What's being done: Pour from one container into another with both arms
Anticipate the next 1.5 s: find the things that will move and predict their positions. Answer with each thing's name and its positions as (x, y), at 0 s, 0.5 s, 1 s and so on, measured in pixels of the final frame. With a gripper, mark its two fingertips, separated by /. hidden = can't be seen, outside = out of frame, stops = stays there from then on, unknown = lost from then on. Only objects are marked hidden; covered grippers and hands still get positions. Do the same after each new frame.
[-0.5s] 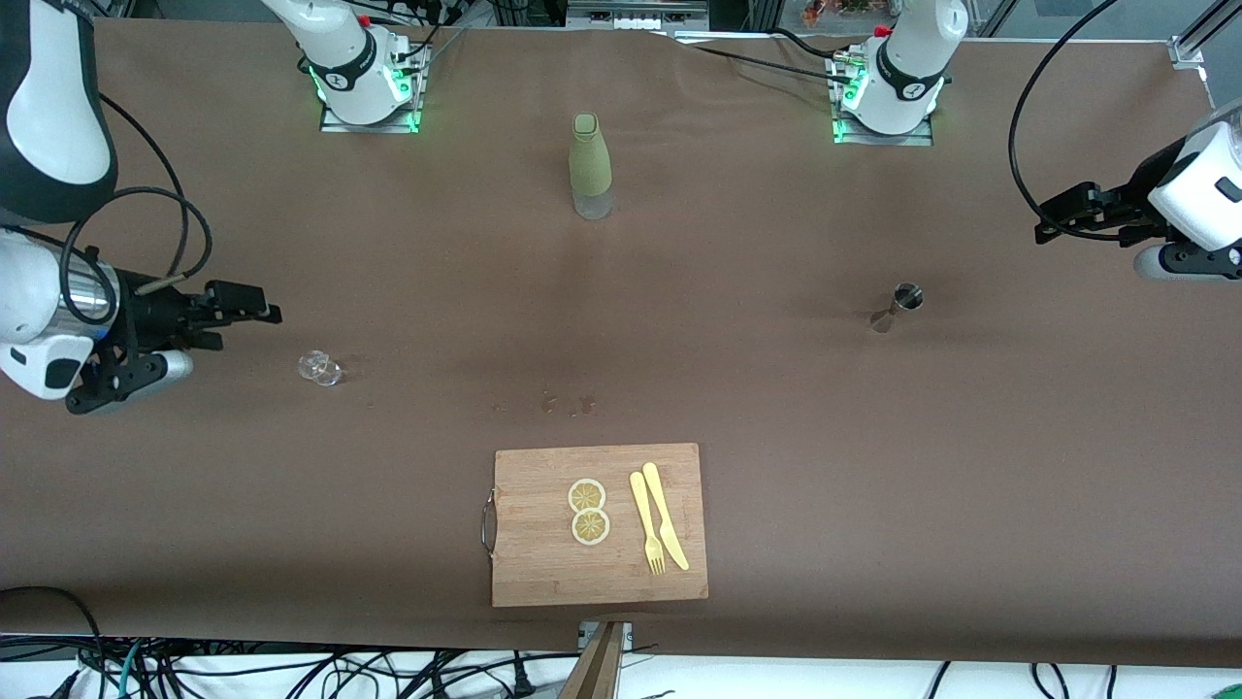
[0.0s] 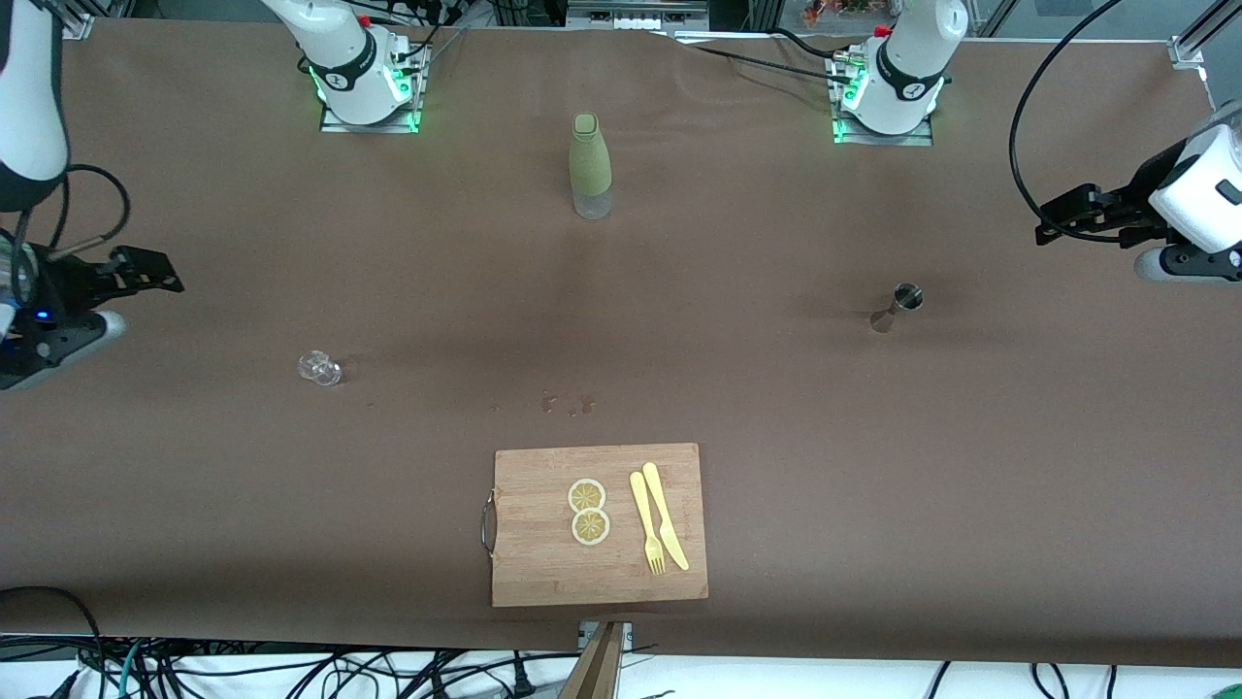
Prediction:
robot's right gripper: (112, 321)/(176, 286) outside/(68, 279) outside/(41, 239) (11, 261)/(95, 248)

